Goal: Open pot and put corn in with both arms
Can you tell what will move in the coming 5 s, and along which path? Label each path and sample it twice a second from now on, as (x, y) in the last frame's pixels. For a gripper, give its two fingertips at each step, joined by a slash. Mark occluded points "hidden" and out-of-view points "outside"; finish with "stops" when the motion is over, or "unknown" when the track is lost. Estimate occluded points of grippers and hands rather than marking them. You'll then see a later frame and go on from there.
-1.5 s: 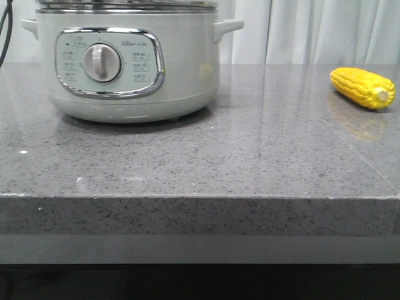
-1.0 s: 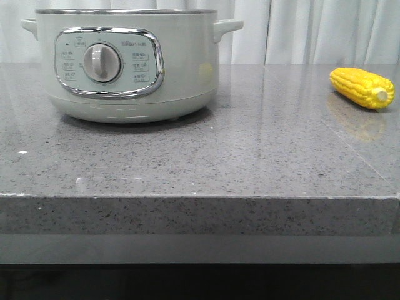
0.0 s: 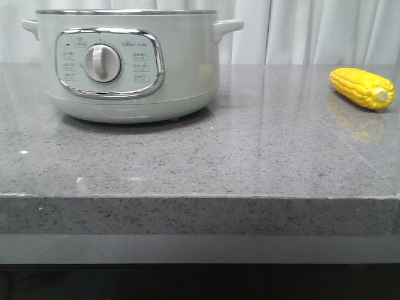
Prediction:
yellow corn cob: (362, 88) (362, 88) (362, 88) (362, 88) (363, 87) (364, 85) (366, 73) (368, 18) hidden hidden (144, 6)
robot's right gripper: outside outside outside (386, 26)/outside (350, 61)/(387, 60) (344, 85)/(376, 84) (354, 73)/(382, 71) (349, 8)/(381, 10) outside outside (140, 1)/(167, 4)

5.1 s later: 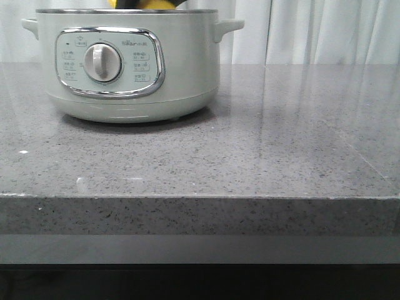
robot's right gripper: (139, 2)/(168, 5) outside outside outside outside outside stops

